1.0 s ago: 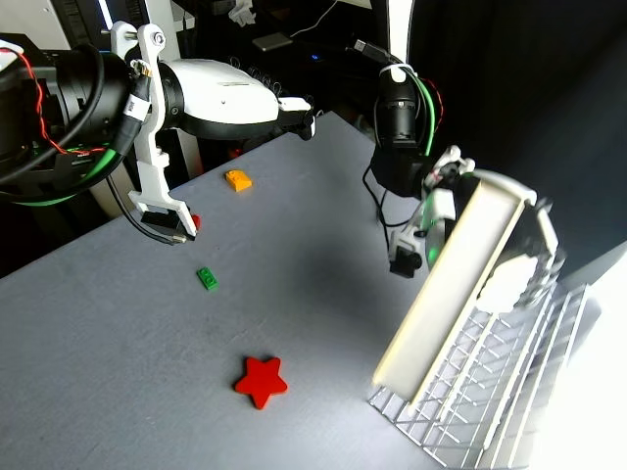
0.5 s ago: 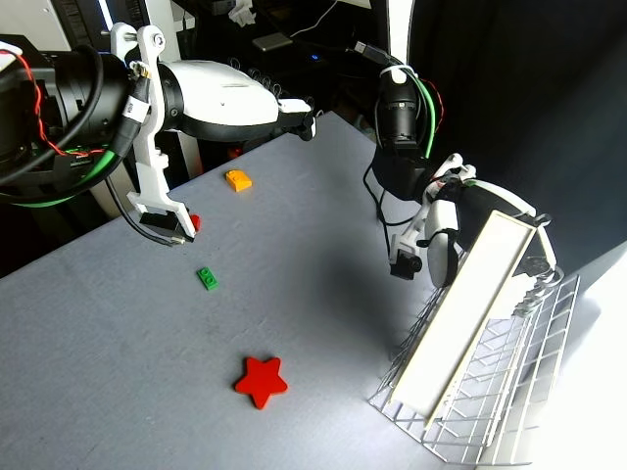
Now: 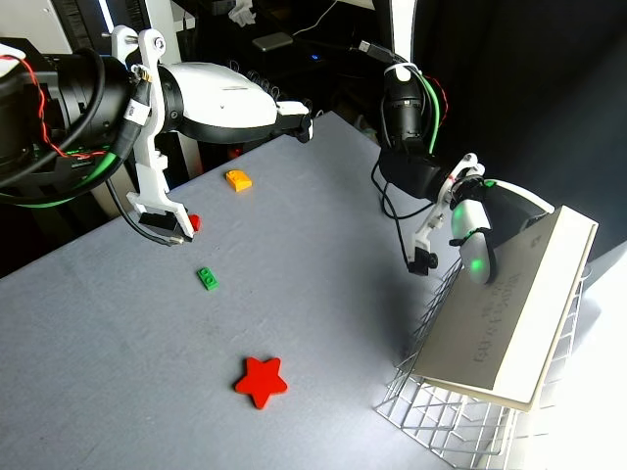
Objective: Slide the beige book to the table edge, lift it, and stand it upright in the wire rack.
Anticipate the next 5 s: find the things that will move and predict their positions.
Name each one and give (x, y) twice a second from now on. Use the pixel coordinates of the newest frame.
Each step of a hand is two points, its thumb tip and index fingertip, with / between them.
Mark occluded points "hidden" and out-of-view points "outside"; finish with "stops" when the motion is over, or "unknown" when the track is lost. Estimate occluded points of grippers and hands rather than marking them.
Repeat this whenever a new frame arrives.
beige book: (506, 309) (514, 294) (514, 282) (504, 274) (494, 266) stops
left robot hand: (264, 128)/(302, 136) (264, 128)/(302, 136) (262, 129)/(301, 137) (259, 132)/(299, 140) (255, 135)/(296, 142) (254, 131)/(299, 135) (253, 126)/(303, 124) (225, 118)/(280, 123) (190, 111)/(239, 124) (154, 108)/(182, 126) (153, 109)/(172, 129)
right robot hand: (481, 279)/(554, 266) (503, 261)/(570, 255) (511, 245)/(575, 248) (496, 230)/(564, 247) (482, 215)/(552, 245) (486, 191)/(558, 226) (494, 165)/(568, 203) (501, 117)/(558, 164) (512, 69)/(552, 107) (528, 28)/(560, 31) (454, 21)/(485, 14)

